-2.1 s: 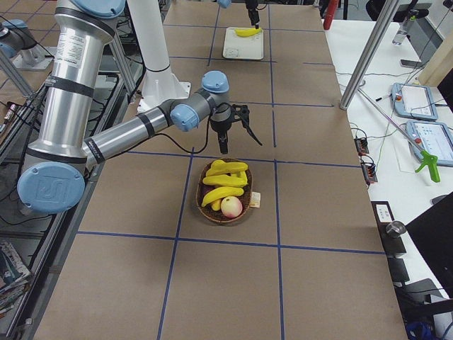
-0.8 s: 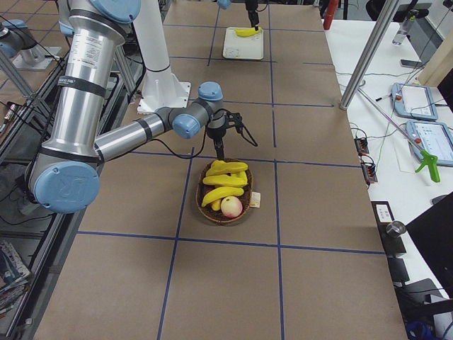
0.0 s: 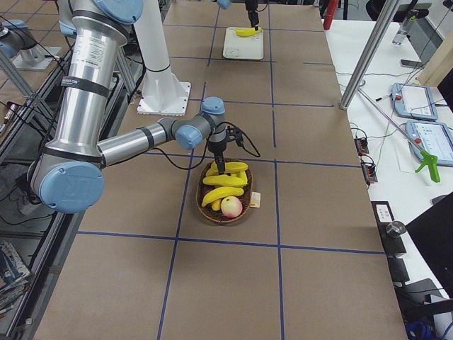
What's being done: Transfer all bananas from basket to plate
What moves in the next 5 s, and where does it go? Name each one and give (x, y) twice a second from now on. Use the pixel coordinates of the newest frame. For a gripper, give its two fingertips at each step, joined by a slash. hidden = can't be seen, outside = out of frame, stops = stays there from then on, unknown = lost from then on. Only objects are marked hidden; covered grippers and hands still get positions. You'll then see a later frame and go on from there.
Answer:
yellow banana: (227, 168) (227, 165) (227, 161) (229, 154) (238, 129) (239, 109) (240, 89) (241, 73) (241, 64) stops
robot's left gripper: (253, 28)/(257, 32) (253, 28)/(257, 32) (253, 28)/(257, 32) (253, 29)/(257, 32) (254, 33)/(257, 36) (257, 41)/(262, 41) (254, 49)/(261, 48) (249, 56)/(255, 54) (245, 62)/(251, 60) (244, 65)/(249, 63) (245, 66)/(248, 66)
robot's right gripper: (217, 160)/(221, 174) (217, 164)/(220, 175) (218, 165)/(220, 172) (222, 154)/(224, 160) (232, 127)/(233, 134) (235, 99)/(235, 106) (234, 80)/(235, 86) (234, 67)/(235, 74) (232, 64)/(233, 71) stops

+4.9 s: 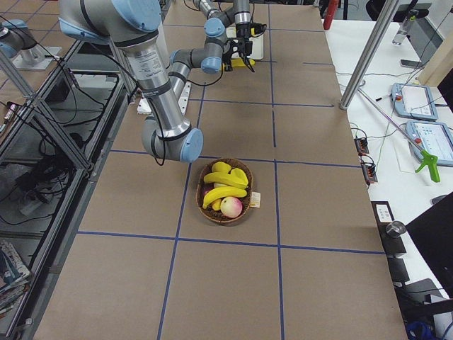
yellow banana: (239, 62) (239, 62) (240, 60) (245, 55) (250, 49) (249, 39) (248, 32) (248, 34) stops
robot's left gripper: (245, 66)/(248, 65) (244, 66)/(247, 65) (246, 66)/(248, 66) (251, 63)/(254, 64) (254, 48)/(257, 50) (254, 35)/(257, 38) (254, 29)/(257, 32) (255, 32)/(258, 34) (257, 31)/(260, 33) (257, 26)/(264, 32) (258, 26)/(264, 31)
robot's right gripper: (231, 64)/(231, 70) (231, 62)/(231, 72) (232, 60)/(232, 76) (235, 71)/(235, 86) (239, 84)/(238, 98) (234, 97)/(235, 110) (233, 99)/(234, 112) (233, 98)/(235, 111) (233, 98)/(234, 111) (234, 99)/(236, 112) (231, 110)/(234, 123)

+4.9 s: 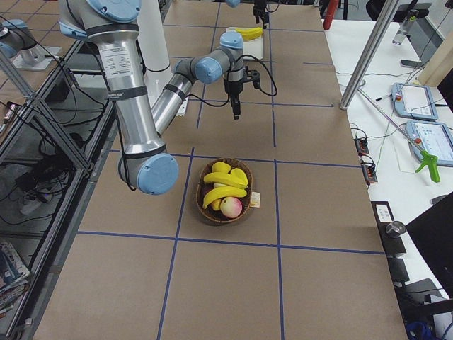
yellow banana: (226, 180) (226, 180) (226, 180) (226, 180) (226, 180) (226, 180) (227, 178) (230, 162) (235, 136) (239, 111) (239, 91)
robot's left gripper: (258, 25)/(264, 30) (256, 30)/(262, 35) (255, 31)/(261, 36) (254, 32)/(260, 37) (253, 32)/(260, 37) (253, 32)/(260, 37) (253, 32)/(259, 37) (253, 32)/(260, 37) (253, 34)/(259, 39) (254, 39)/(260, 42) (249, 49)/(254, 50)
robot's right gripper: (233, 107)/(236, 120) (220, 127)/(224, 142) (221, 153)/(221, 169) (219, 167)/(217, 183) (215, 173)/(213, 186) (214, 177)/(212, 185) (214, 177)/(213, 183) (216, 167)/(215, 173) (218, 139)/(217, 145) (229, 110)/(228, 117) (228, 88)/(228, 95)

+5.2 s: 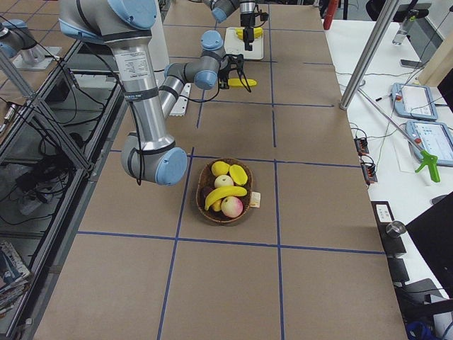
yellow banana: (239, 83) (236, 76) (233, 70) (232, 67) (232, 67) (232, 67) (233, 66) (237, 60) (241, 54) (246, 47) (247, 39)
robot's left gripper: (247, 51)/(251, 52) (247, 54)/(250, 54) (242, 63)/(247, 62) (238, 69)/(243, 68) (239, 70)/(242, 70) (239, 71)/(241, 70) (240, 70)/(242, 70) (245, 69)/(248, 69) (254, 61)/(257, 63) (256, 48)/(260, 50) (258, 35)/(262, 37)
robot's right gripper: (228, 82)/(227, 89) (223, 72)/(223, 78) (221, 67)/(222, 74) (221, 66)/(221, 72) (221, 65)/(221, 72) (220, 66)/(221, 73) (221, 61)/(221, 76) (224, 63)/(224, 79) (225, 73)/(224, 88) (229, 81)/(227, 94) (230, 79)/(228, 93)

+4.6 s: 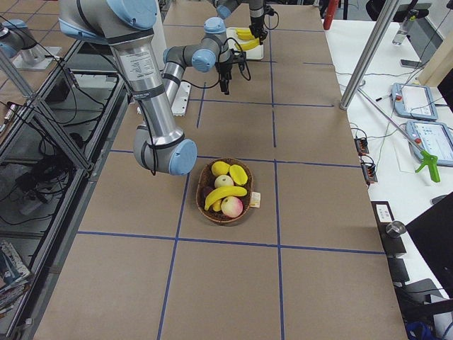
robot's left gripper: (257, 44)/(261, 46) (257, 33)/(261, 35) (256, 34)/(259, 36) (256, 37)/(259, 39) (255, 32)/(263, 37) (258, 26)/(266, 30) (256, 30)/(262, 34) (254, 35)/(259, 38) stops
robot's right gripper: (230, 81)/(227, 94) (230, 79)/(227, 93) (230, 80)/(227, 94) (230, 79)/(227, 93) (230, 80)/(228, 94) (230, 93)/(230, 107) (228, 121)/(234, 135) (220, 148)/(230, 161) (219, 169)/(230, 183) (215, 180)/(226, 194) (213, 186)/(223, 199)

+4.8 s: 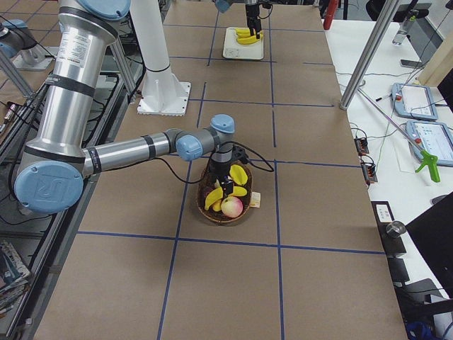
curved yellow banana: (224, 194) (224, 194) (224, 194) (229, 183) (234, 168) (240, 154) (243, 135) (244, 114) (243, 96) (239, 83) (238, 78)
robot's left gripper: (253, 37)/(258, 40) (253, 37)/(258, 40) (253, 37)/(258, 40) (253, 37)/(258, 40) (252, 37)/(258, 40) (252, 39)/(257, 42) (252, 43)/(257, 45) (250, 48)/(256, 49) (247, 52)/(255, 53) (246, 62)/(253, 60) (243, 70)/(250, 68)
robot's right gripper: (214, 184)/(225, 198) (213, 189)/(222, 201) (213, 193)/(221, 203) (215, 196)/(220, 202) (217, 185)/(222, 190) (224, 165)/(228, 171) (235, 133)/(238, 140) (234, 109)/(236, 116) (229, 93)/(231, 100) (227, 82)/(228, 89) (226, 77)/(227, 84)

